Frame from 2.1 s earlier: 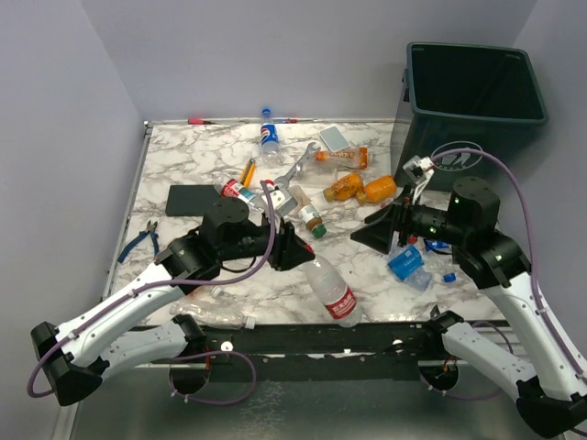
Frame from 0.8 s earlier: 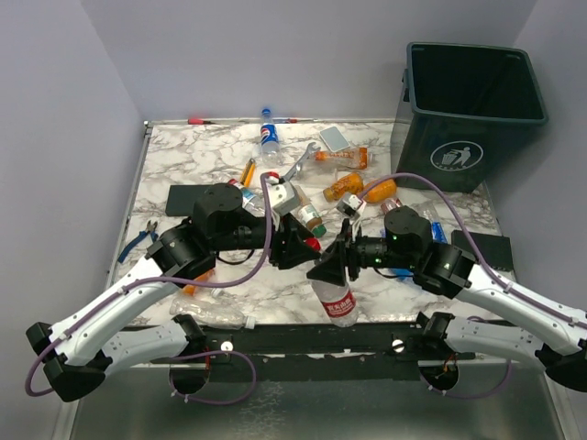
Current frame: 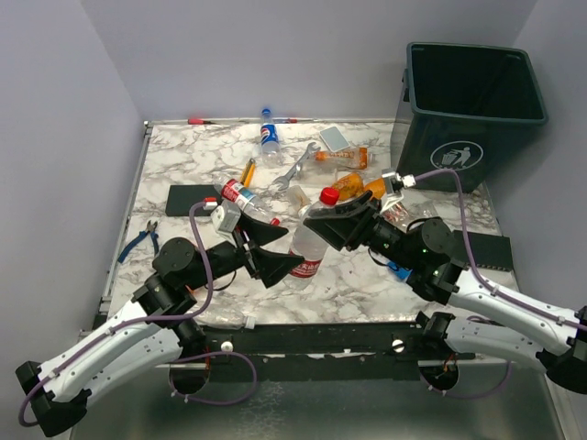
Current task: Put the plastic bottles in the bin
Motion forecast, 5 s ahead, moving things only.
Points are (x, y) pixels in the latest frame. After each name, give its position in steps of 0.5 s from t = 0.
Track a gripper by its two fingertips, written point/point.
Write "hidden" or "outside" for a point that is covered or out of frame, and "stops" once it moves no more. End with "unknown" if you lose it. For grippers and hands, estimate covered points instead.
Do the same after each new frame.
clear bottle with red label and red cap: (310, 240) (305, 234) (304, 236) (303, 236) (303, 236) (323, 211) (481, 67) (488, 61) (468, 99) hidden hidden
robot's left gripper: (289, 231)/(304, 257) (304, 239)/(311, 254) (305, 245)/(309, 253) (306, 245)/(310, 254) (304, 246)/(308, 255) (277, 227)/(295, 250) (208, 214)/(236, 220) (196, 227)/(226, 228) (194, 230)/(225, 229) (207, 236)/(241, 230) (222, 245)/(254, 237)
robot's right gripper: (307, 218)/(310, 211) (301, 216)/(303, 208) (318, 211)/(326, 195) (304, 203)/(316, 193) (309, 197)/(315, 191) (342, 166)/(350, 163) (517, 29)/(533, 38) (514, 21)/(525, 29) (470, 40)/(491, 56) (349, 142)/(367, 140) (317, 232)/(340, 230)

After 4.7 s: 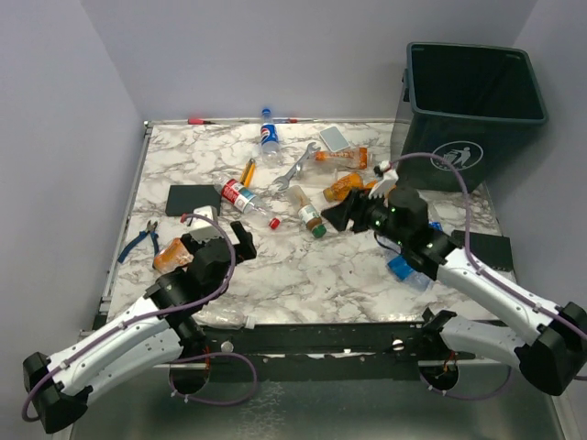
small bottle with green cap: (307, 212) (307, 212) (307, 212) (307, 210) (311, 209) (319, 222) (323, 234) (318, 239) (315, 241) (316, 240) (312, 245)
robot's left gripper: (217, 241)/(249, 233) (220, 243)/(253, 237) (219, 241)/(252, 237) (219, 240)/(251, 237) (220, 238)/(253, 237) (269, 208)/(288, 244) (290, 212)/(288, 248) (299, 210)/(294, 242) (299, 216)/(296, 235) (299, 230)/(304, 251) (317, 261)/(324, 275)
robot's right gripper: (323, 210)/(340, 208) (314, 234)/(338, 231) (306, 228)/(329, 222) (311, 231)/(322, 228) (319, 236)/(330, 233) (346, 256)/(356, 250) (343, 259)/(352, 252) (333, 260)/(340, 252) (329, 262)/(342, 248) (355, 227)/(376, 205) (340, 215)/(356, 196)

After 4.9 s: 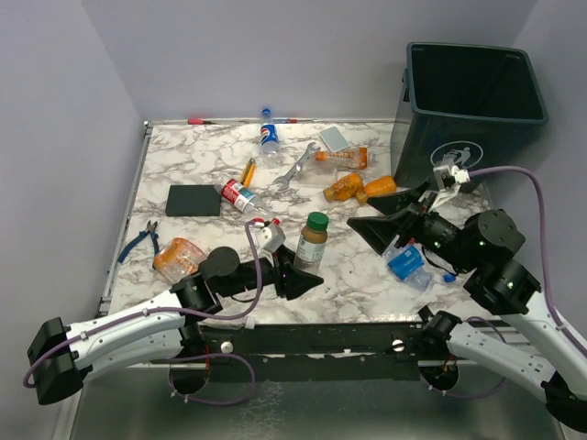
small bottle with green cap: (312, 246) (311, 244) (310, 241) (340, 207) (415, 123) (481, 70) (483, 99) (479, 110) hidden hidden hidden
robot's left gripper: (316, 264)/(324, 278) (319, 261)/(325, 274) (318, 261)/(324, 274) (303, 248)/(319, 272) (227, 215)/(259, 229) (225, 224)/(257, 235) (231, 225)/(264, 237) (234, 226)/(267, 239) (234, 227)/(267, 239) (219, 242)/(254, 238) (212, 261)/(241, 244)
robot's right gripper: (348, 217)/(366, 198) (307, 209)/(319, 193) (299, 221)/(306, 208) (316, 206)/(322, 198) (446, 81)/(466, 84) (515, 32)/(529, 45) (518, 59)/(531, 70) (487, 26)/(519, 50) (374, 115)/(405, 117) (348, 243)/(373, 248) (307, 272)/(330, 270)

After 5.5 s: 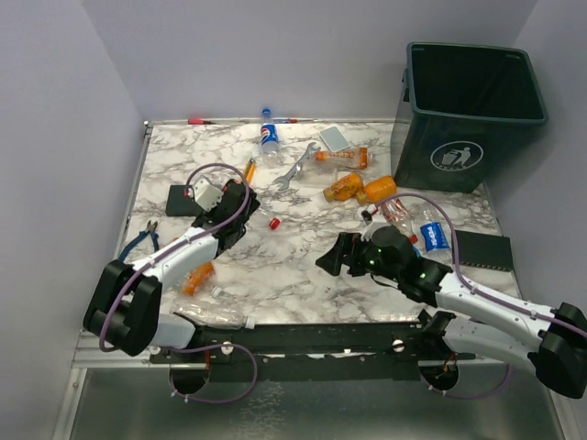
red-capped bottle with red, white and teal label: (246, 201) (248, 201) (244, 195) (242, 195) (245, 211) (243, 213) (244, 213) (265, 223) (287, 232) (287, 238) (279, 242)
robot's left gripper: (227, 222)/(248, 199) (230, 211)/(248, 191) (241, 207)/(249, 198) (247, 195)/(253, 187) (246, 210)/(250, 202) (246, 212)/(250, 204) (245, 215)/(251, 203) (220, 192)/(255, 200) (255, 212)/(263, 247) (271, 220)/(268, 251) (276, 219)/(275, 241)
robot's right gripper: (317, 260)/(340, 259) (322, 261)/(346, 260) (323, 261)/(347, 260) (305, 262)/(325, 256) (269, 246)/(286, 238) (262, 247)/(270, 243) (262, 254)/(267, 252) (311, 255)/(318, 251) (330, 276)/(339, 271) (310, 266)/(318, 260) (306, 269)/(313, 262)

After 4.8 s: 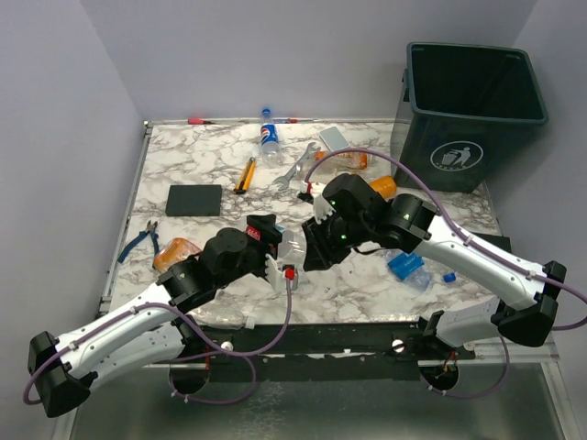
red-capped bottle with red, white and teal label: (280, 242) (279, 243) (278, 242) (300, 231) (298, 227) (297, 229) (314, 212) (410, 117) (486, 45) (486, 65) (486, 85)
robot's left gripper: (276, 218)/(274, 247) (276, 219)/(276, 237) (275, 220)/(279, 239) (309, 239)/(318, 257) (316, 243)/(324, 259) (314, 245)/(322, 260) (306, 238)/(321, 265) (257, 222)/(281, 242) (240, 227)/(266, 239) (243, 230)/(271, 241) (243, 231)/(272, 239)
robot's right gripper: (306, 267)/(313, 261) (307, 268)/(313, 262) (310, 255)/(329, 233) (334, 223)/(352, 199) (293, 205)/(313, 186) (285, 194)/(299, 182) (284, 197)/(292, 190) (420, 55)/(437, 55) outside/(555, 9) (520, 31)/(545, 57) (483, 16)/(507, 37)

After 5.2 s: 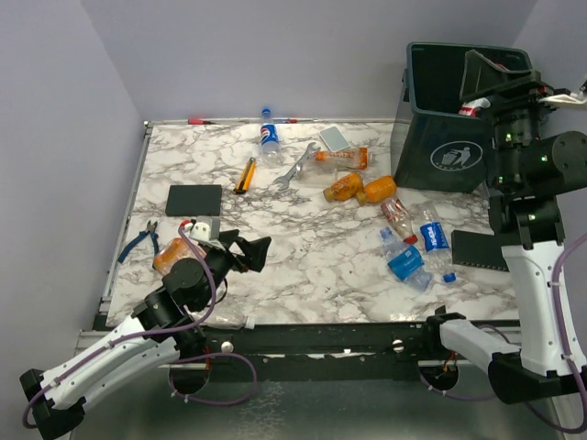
crumpled bottle with light blue label: (405, 261) (405, 261) (405, 261) (409, 260) (414, 257) (410, 257) (384, 265) (356, 278) (351, 285) stops
robot's left gripper: (239, 230)/(269, 237) (236, 230)/(267, 234) (236, 231)/(267, 235) (241, 234)/(272, 239) (243, 235)/(274, 241) (243, 234)/(274, 241) (245, 236)/(275, 243) (246, 236)/(276, 243) (253, 240)/(283, 249) (296, 276)/(315, 280) (324, 276)/(337, 277)
robot's right gripper: (466, 51)/(491, 64) (384, 158)/(404, 161) (389, 226)/(412, 240) (396, 246)/(419, 264) (387, 246)/(408, 266) (417, 228)/(439, 250) (389, 244)/(408, 266) (354, 255)/(381, 268) (345, 272)/(375, 275) (345, 265)/(373, 270) (343, 279)/(366, 287)

